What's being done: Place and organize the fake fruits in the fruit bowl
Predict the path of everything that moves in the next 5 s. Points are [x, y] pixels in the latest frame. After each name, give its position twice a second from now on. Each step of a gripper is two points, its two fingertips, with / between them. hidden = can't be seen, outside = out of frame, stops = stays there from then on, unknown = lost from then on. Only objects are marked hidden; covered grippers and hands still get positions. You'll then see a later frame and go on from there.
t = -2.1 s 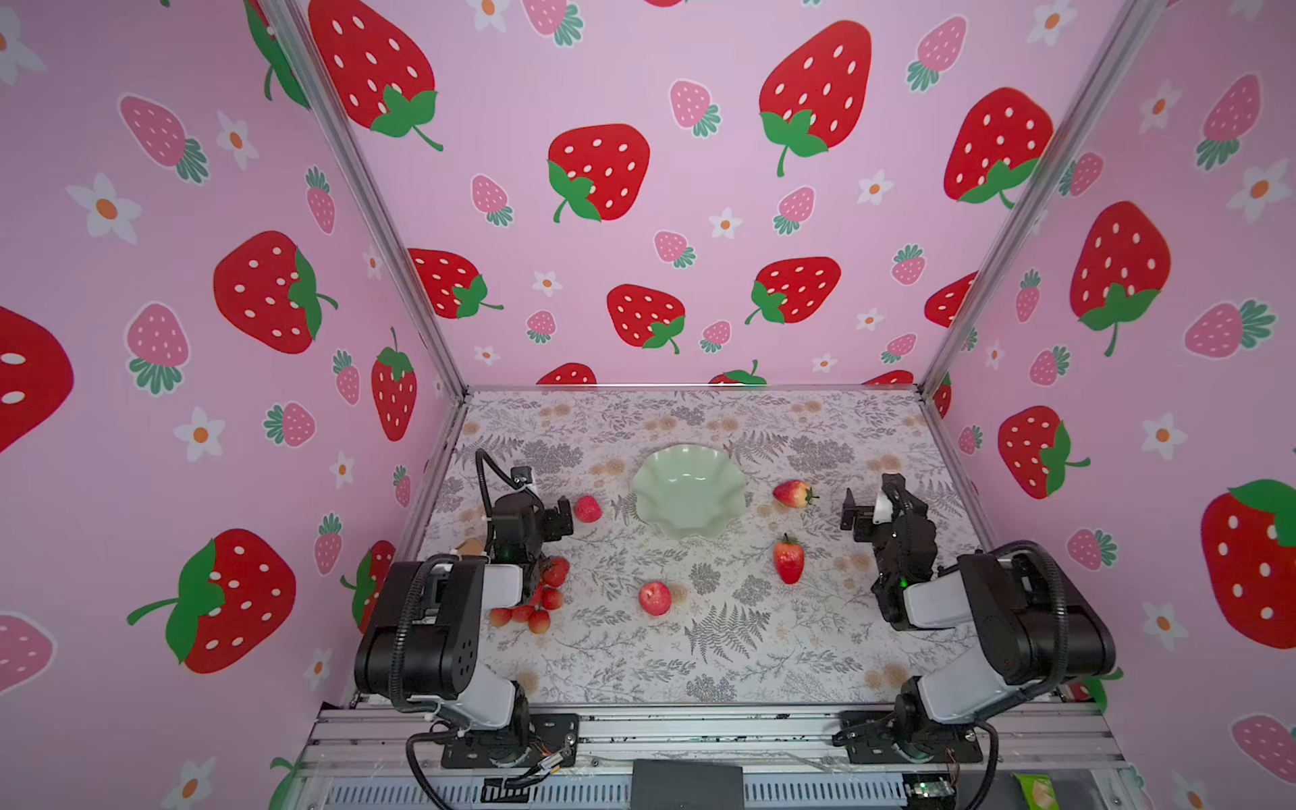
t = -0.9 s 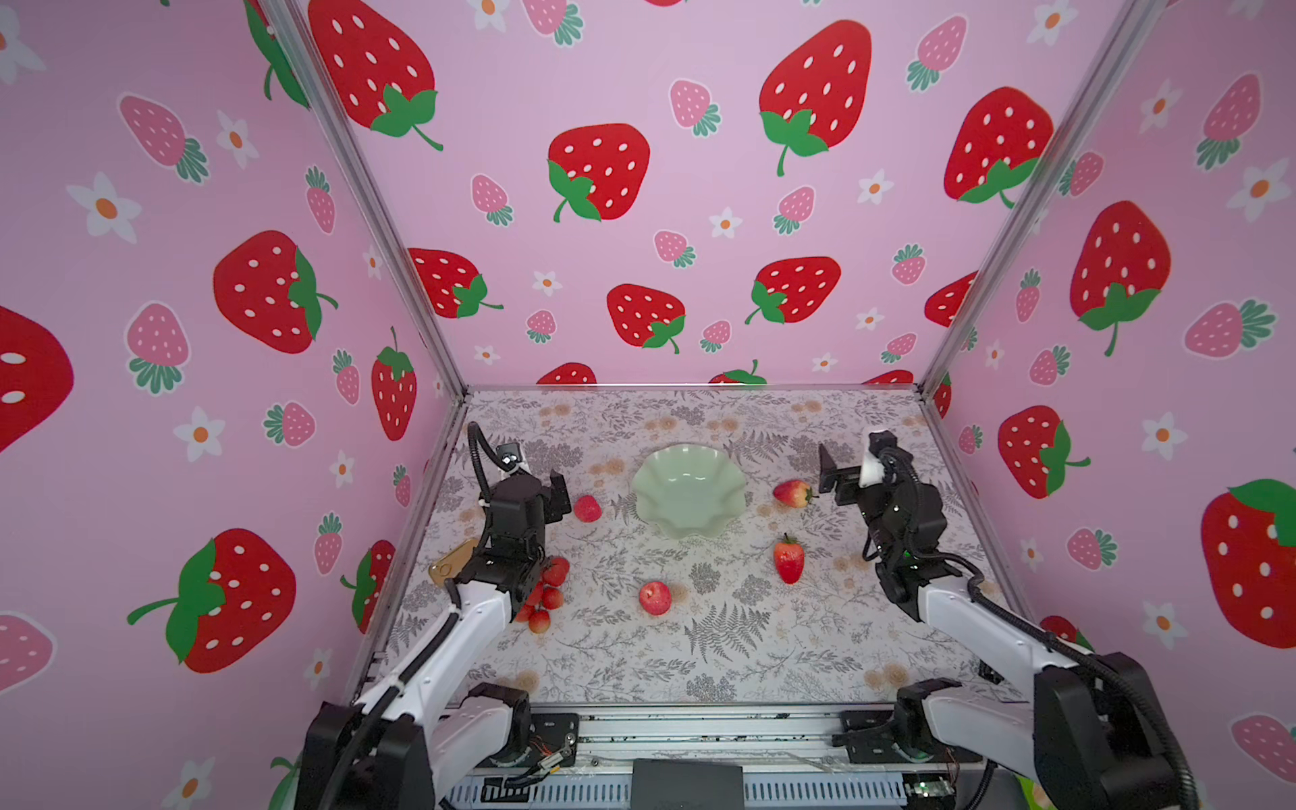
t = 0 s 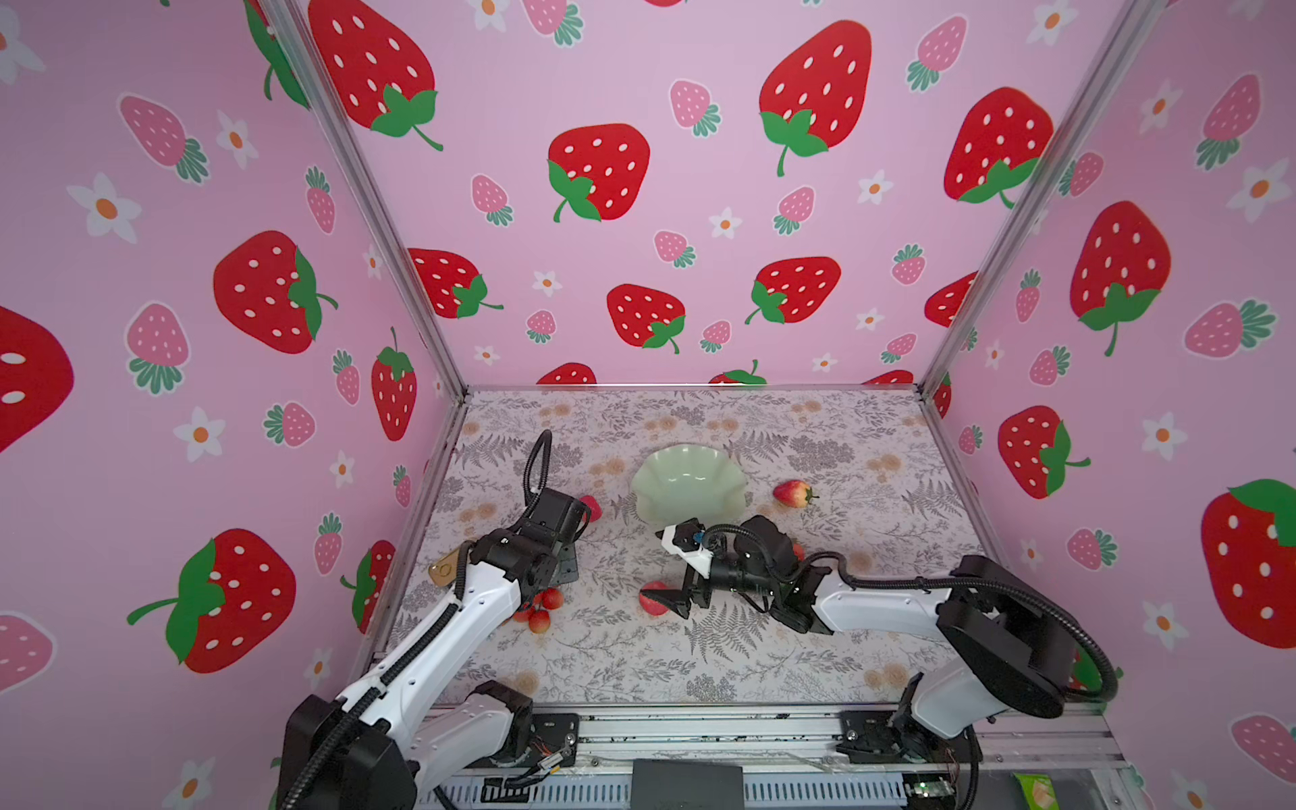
bunch of small red fruits: [531, 595] [531, 595] [532, 596] [548, 582] [604, 513] [666, 484] [685, 489] stops
robot's left gripper: [532, 566]/[559, 562] [536, 563]/[555, 560] [537, 561]/[546, 560] [538, 548]/[542, 548] [602, 457]/[606, 457] [677, 435]/[680, 436] [689, 457]/[692, 459] [686, 455]/[711, 465] [729, 502]/[761, 514] [752, 542]/[789, 551] [775, 546]/[813, 555]
robot's right gripper: [642, 588]/[656, 536] [644, 590]/[658, 537] [644, 594]/[657, 541] [664, 567]/[682, 520] [727, 500]/[758, 470] [740, 514]/[773, 486] [743, 510]/[778, 484] [742, 514]/[777, 488] [773, 518]/[813, 494] [791, 566]/[822, 545] [796, 575]/[827, 551]

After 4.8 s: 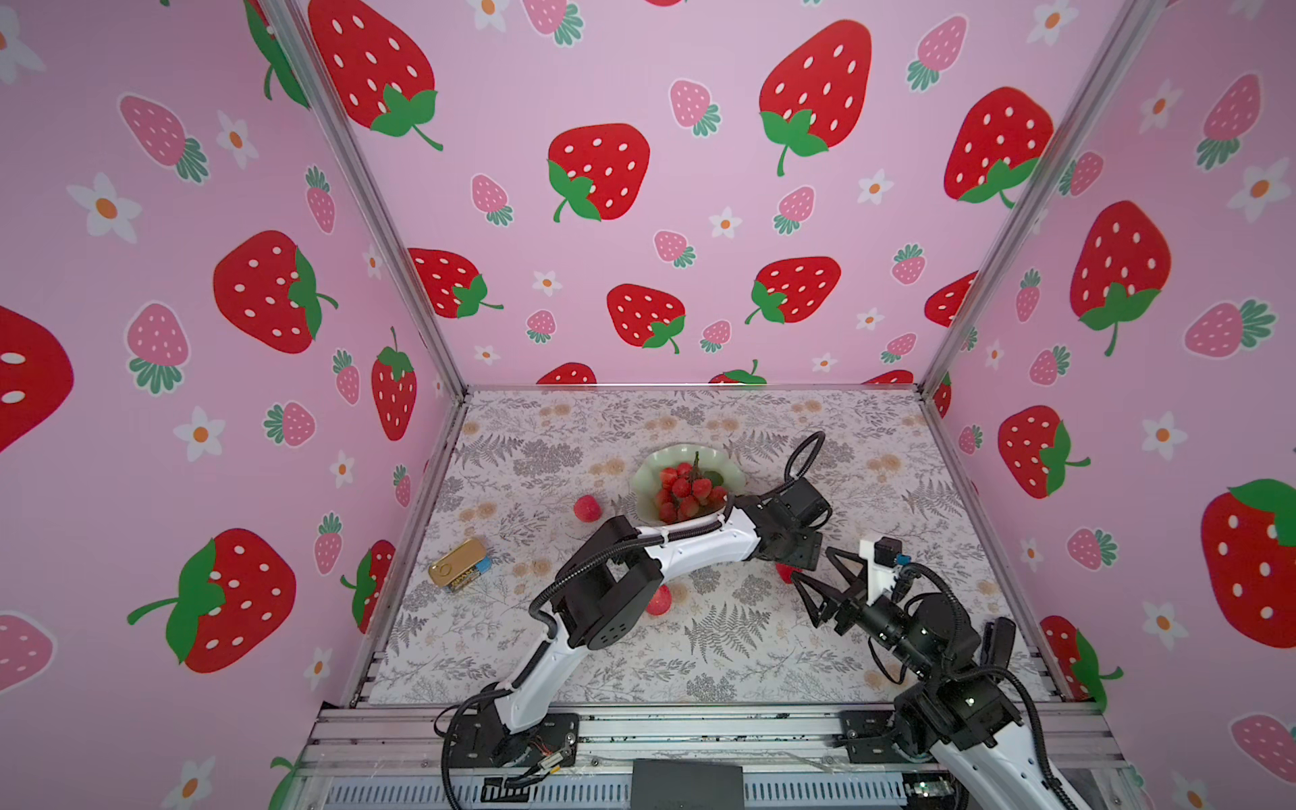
red strawberry: [788, 559] [782, 560] hidden hidden hidden hidden hidden hidden [660, 498] stops
robot's left gripper: [774, 544]/[812, 553] [776, 553]/[802, 559] [735, 487]/[761, 495] [666, 488]/[690, 498] [655, 481]/[678, 491] [653, 484]/[680, 498] [677, 465]/[708, 487] [781, 463]/[793, 498] [798, 475]/[804, 511] [805, 491]/[810, 520] [806, 497]/[809, 522]
robot's right gripper: [793, 573]/[824, 550] [796, 576]/[827, 552] [778, 554]/[810, 530] [731, 536]/[758, 504] [730, 535]/[757, 502] [729, 535]/[757, 503] [782, 506]/[815, 495] [808, 531]/[836, 520] [812, 542]/[839, 524] stops

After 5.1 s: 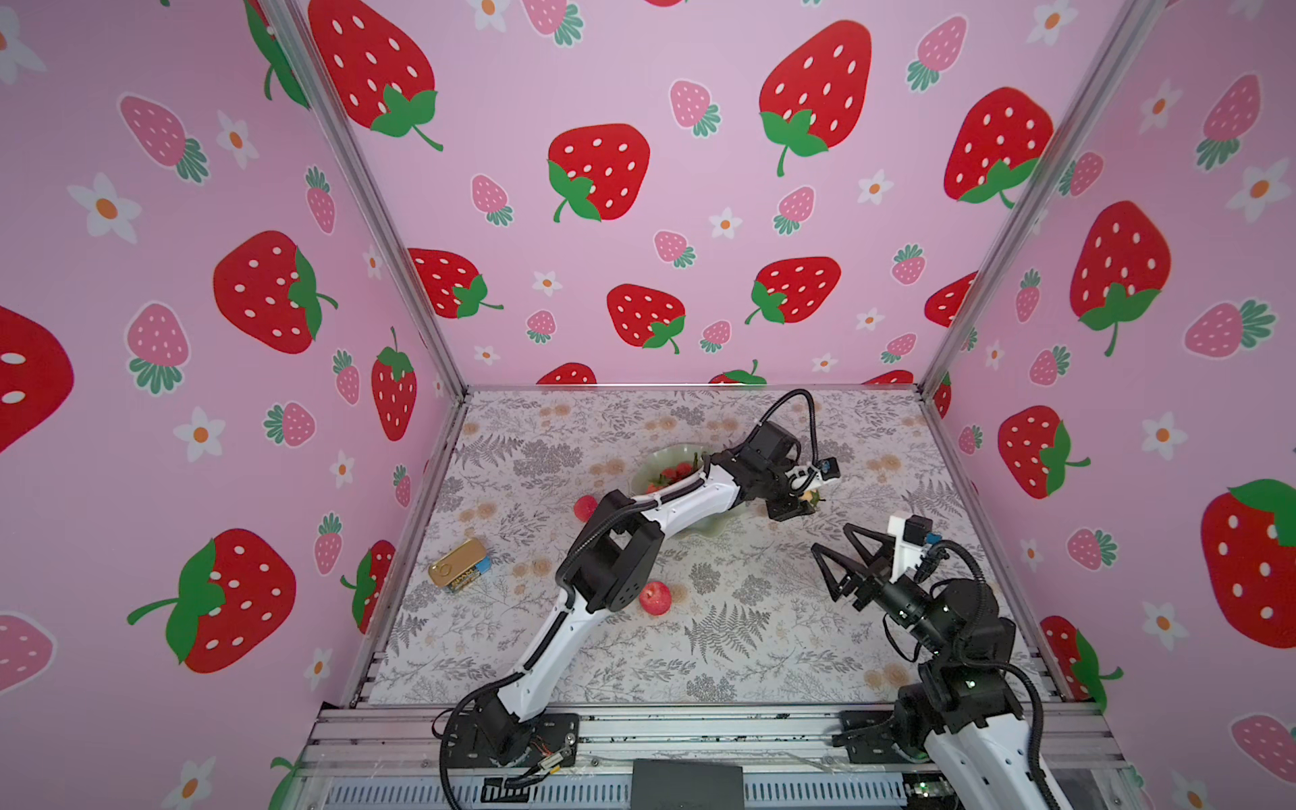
red and yellow strawberry: [800, 496] hidden hidden hidden hidden hidden [682, 514] [682, 514] [682, 514] hidden [680, 516]
robot's left gripper: [808, 487]/[814, 512] [726, 451]/[752, 466] [665, 487]/[693, 486] [671, 500]/[698, 498] [669, 502]/[702, 499] [658, 498]/[694, 500] [643, 583]/[681, 589] [640, 596]/[671, 601] [673, 556]/[698, 562] [706, 506]/[729, 518] [703, 503]/[724, 518]
robot's right gripper: [813, 546]/[842, 526] [792, 513]/[820, 487] [748, 548]/[767, 505] [745, 554]/[762, 509] [744, 555]/[761, 509] [743, 559]/[758, 514] [709, 615]/[718, 563] [709, 612]/[719, 560] [751, 553]/[777, 518] stops

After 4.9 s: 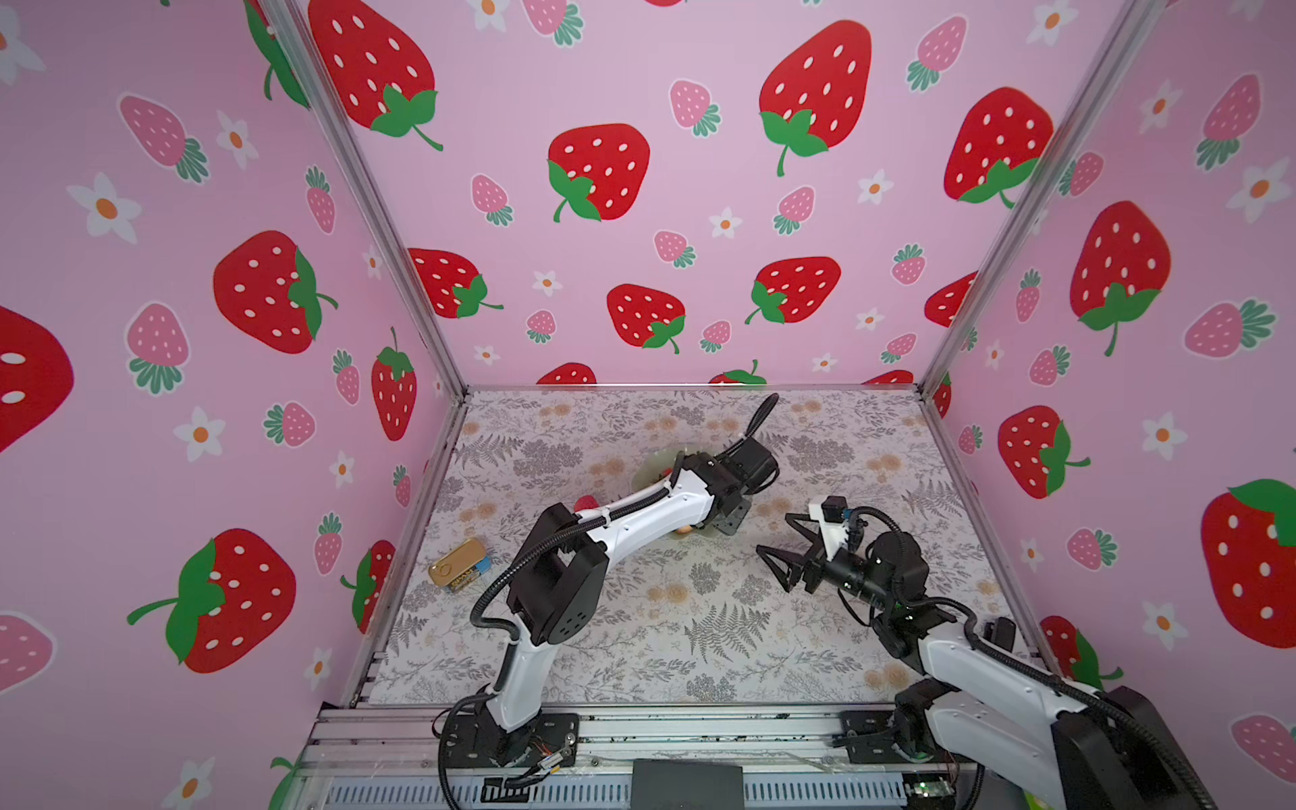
robot's left gripper: [704, 502]/[725, 516] [699, 501]/[726, 520] [690, 482]/[723, 501] [587, 497]/[623, 503] [573, 507]/[608, 510] [576, 512]/[601, 512] [593, 496]/[617, 496] [655, 456]/[679, 460] [728, 463]/[750, 475] [736, 478]/[756, 492] [736, 466]/[755, 479]
robot's right gripper: [758, 546]/[785, 516] [758, 546]/[784, 516] [757, 553]/[778, 518] [726, 596]/[737, 547] [731, 580]/[748, 534] [753, 550]/[778, 517] [757, 546]/[782, 515] [760, 544]/[785, 514] [775, 534]/[801, 511] stops

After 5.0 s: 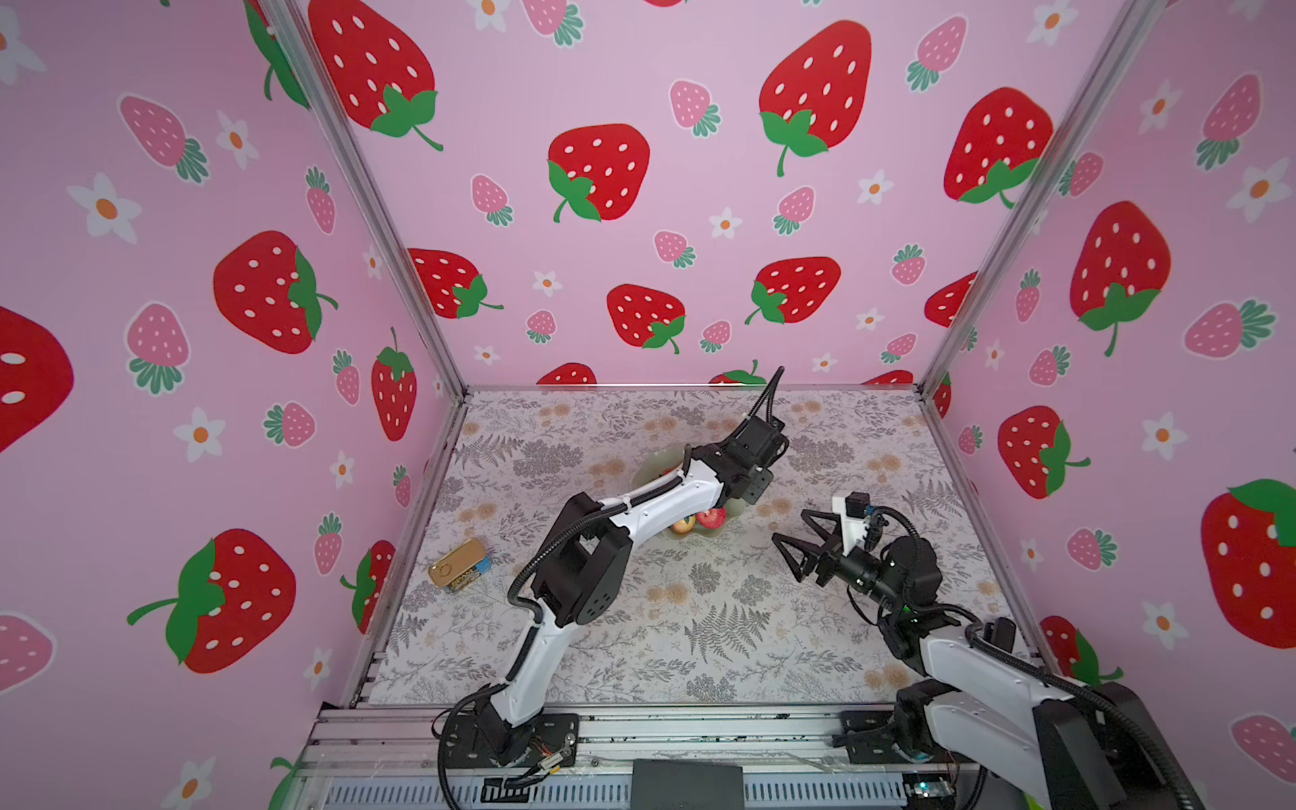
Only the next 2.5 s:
robot's left gripper: [736, 464]/[755, 478] [720, 464]/[744, 481] [718, 448]/[758, 476] [523, 483]/[577, 485] [486, 528]/[535, 517] [501, 512]/[548, 502]
robot's right gripper: [775, 533]/[802, 511] [775, 533]/[802, 511] [777, 532]/[804, 510] [819, 496]/[854, 493] [885, 488]/[936, 502] [855, 482]/[904, 482]

